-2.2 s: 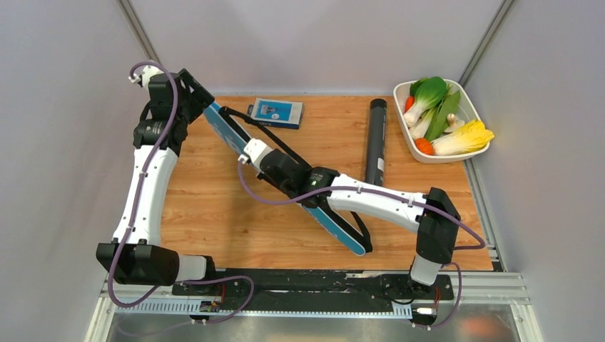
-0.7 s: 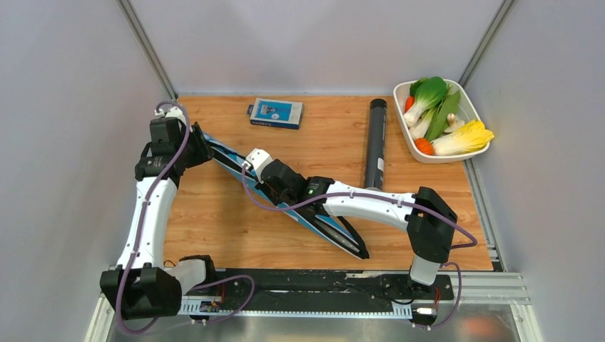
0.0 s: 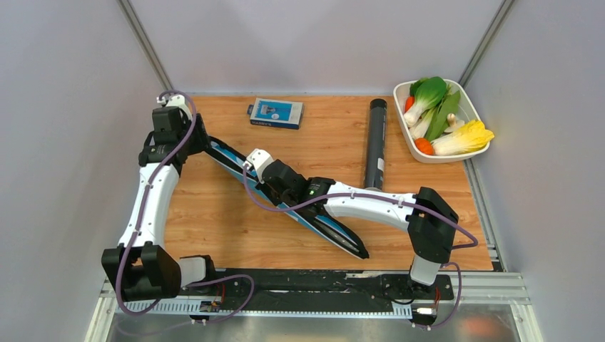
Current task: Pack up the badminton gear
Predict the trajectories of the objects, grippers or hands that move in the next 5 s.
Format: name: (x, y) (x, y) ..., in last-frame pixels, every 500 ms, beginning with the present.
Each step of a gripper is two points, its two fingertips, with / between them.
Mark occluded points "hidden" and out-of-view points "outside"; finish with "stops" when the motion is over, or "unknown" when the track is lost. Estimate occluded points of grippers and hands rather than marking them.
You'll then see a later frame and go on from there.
blue racket bag: (282, 197) (281, 196) (280, 192) (280, 190) (283, 189) (287, 188) (287, 186) (284, 180) (286, 180) (284, 182) (288, 190)
robot's left gripper: (193, 143)/(208, 139) (190, 137)/(202, 134) (191, 138)/(191, 138) (194, 137)/(194, 137) (215, 133)/(221, 132) (209, 127)/(219, 124) (221, 142)/(224, 141) (205, 158)/(215, 153) (188, 135)/(201, 120) (197, 132)/(200, 129) (205, 151)/(205, 151)
robot's right gripper: (268, 187)/(268, 187) (267, 186)/(267, 186) (266, 185)/(266, 185) (267, 183)/(267, 183) (274, 180)/(274, 180) (275, 178)/(275, 178) (276, 178)/(276, 178) (281, 172)/(281, 172) (280, 175)/(280, 175) (277, 179)/(277, 179) (268, 182)/(278, 173)

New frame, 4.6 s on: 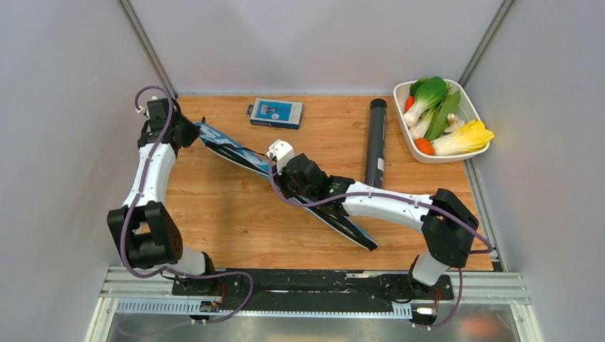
blue racket bag: (284, 182) (289, 193) (295, 204) (298, 208) (298, 208) (298, 210) (299, 211) (299, 212) (297, 210) (284, 192) (277, 184)
robot's left gripper: (198, 132)/(198, 132) (206, 153)/(206, 153) (208, 157)/(208, 157) (209, 158)/(209, 158) (209, 156)/(209, 156) (211, 158)/(211, 158) (211, 159)/(211, 159) (212, 159)/(212, 159) (207, 160)/(207, 160) (184, 147)/(184, 147) (170, 145)/(170, 145)
robot's right gripper: (276, 180)/(276, 180) (261, 176)/(273, 163) (245, 183)/(250, 174) (225, 221)/(230, 209) (233, 186)/(239, 180) (231, 178)/(235, 175) (226, 176)/(230, 173) (227, 175)/(227, 174) (242, 181)/(242, 181) (313, 190)/(313, 190) (379, 197)/(379, 197)

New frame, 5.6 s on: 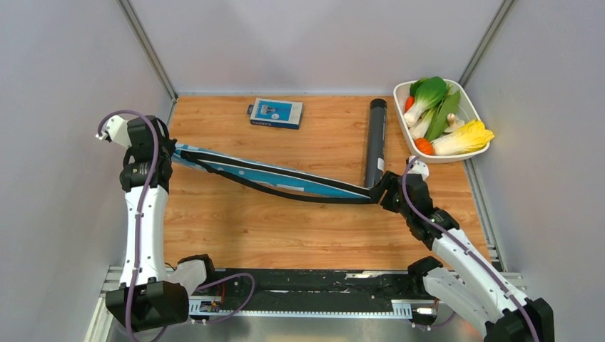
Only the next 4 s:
blue racket bag: (269, 176) (266, 178) (265, 180) (255, 182) (244, 183) (244, 169) stops
robot's left gripper: (162, 143)/(162, 143) (158, 148)/(158, 148) (153, 152)/(160, 144) (152, 122)/(161, 114) (160, 130)/(184, 113) (177, 146)/(198, 129) (179, 148)/(200, 132) (246, 141)/(261, 137) (268, 156)/(281, 165)
robot's right gripper: (370, 191)/(386, 196) (326, 189)/(345, 178) (308, 190)/(312, 186) (281, 197)/(281, 196) (270, 198)/(272, 198) (285, 179)/(288, 181) (289, 176)/(302, 178) (324, 157)/(348, 152) (366, 176)/(391, 171)

